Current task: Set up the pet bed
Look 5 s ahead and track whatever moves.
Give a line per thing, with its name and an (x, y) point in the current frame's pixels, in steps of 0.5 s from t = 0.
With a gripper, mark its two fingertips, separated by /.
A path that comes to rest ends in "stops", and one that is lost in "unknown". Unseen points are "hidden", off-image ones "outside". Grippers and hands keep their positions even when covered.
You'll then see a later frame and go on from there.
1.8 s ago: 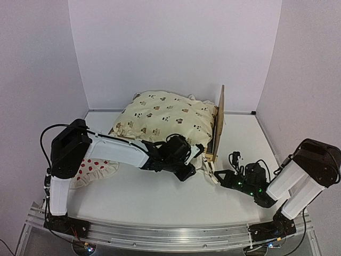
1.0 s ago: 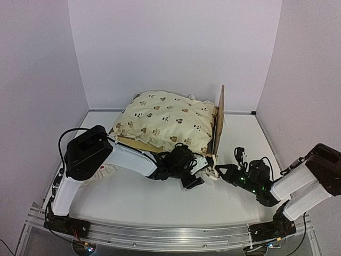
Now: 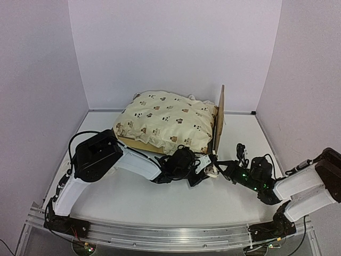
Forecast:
robot's left gripper: (206, 170)/(209, 176) (203, 178)/(204, 178) (187, 177)/(187, 178) (169, 164)/(169, 164) (153, 157)/(154, 157) (147, 153)/(148, 153) (144, 151)/(144, 152) (120, 151)/(131, 152) (171, 134)/(188, 142) (211, 133)/(226, 144) (214, 136)/(219, 140)
robot's right gripper: (215, 163)/(215, 163) (216, 162)/(216, 162) (224, 155)/(224, 155) (233, 152)/(233, 152) (235, 156)/(235, 156) (236, 155)/(236, 155) (235, 155)/(235, 155) (231, 132)/(241, 136) (233, 128)/(247, 132) (248, 131)/(262, 135) (248, 134)/(262, 138)

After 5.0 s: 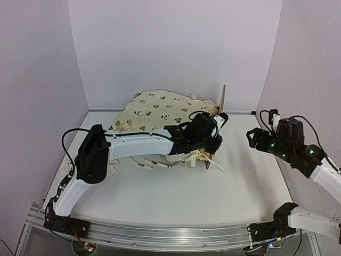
wooden pet bed frame: (172, 130) (175, 130) (190, 133) (207, 139) stops
cream bear-print cushion with ties: (165, 125) (168, 124) (183, 127) (200, 131) stops
small red-dotted frilled pillow: (90, 168) (90, 168) (90, 168) (90, 168) (90, 168) (90, 168) (90, 168) (90, 165) (101, 153) (135, 146) (165, 156)
robot's left gripper: (215, 137)/(220, 140) (215, 137)/(220, 140) (229, 141)/(233, 143) (247, 163)/(260, 177) (215, 143)/(235, 162) (103, 131)/(126, 132) (71, 151)/(90, 145) (77, 164)/(88, 159) (97, 148)/(97, 147) (130, 133)/(130, 133) (164, 145)/(164, 145)
robot's right gripper: (248, 134)/(262, 138) (248, 134)/(262, 138) (261, 136)/(275, 141) (260, 138)/(275, 143) (254, 126)/(271, 131) (228, 113)/(244, 117) (211, 122)/(226, 124) (210, 124)/(224, 125) (210, 126)/(224, 127) (206, 126)/(218, 128) (198, 130)/(209, 137)

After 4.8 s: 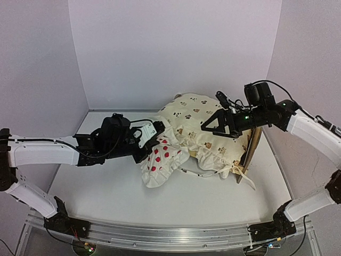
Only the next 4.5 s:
small red-dotted frilled pillow: (161, 153) (170, 160) (178, 166) (199, 129) (221, 109) (224, 119) (230, 120) stops
robot's left gripper: (157, 142)/(157, 142) (171, 150)/(171, 150) (171, 145)/(173, 160) (142, 125)/(156, 150) (136, 134)/(150, 156) (136, 140)/(150, 160) (132, 138)/(148, 157) (115, 130)/(136, 141) (109, 128)/(132, 136) (105, 127)/(128, 133)
robot's right gripper: (202, 128)/(213, 133) (182, 138)/(193, 144) (178, 147)/(178, 147) (208, 105)/(208, 105) (231, 99)/(231, 99) (238, 110)/(241, 113) (242, 94)/(256, 106) (247, 89)/(260, 103) (253, 118)/(263, 128) (252, 124)/(263, 132)

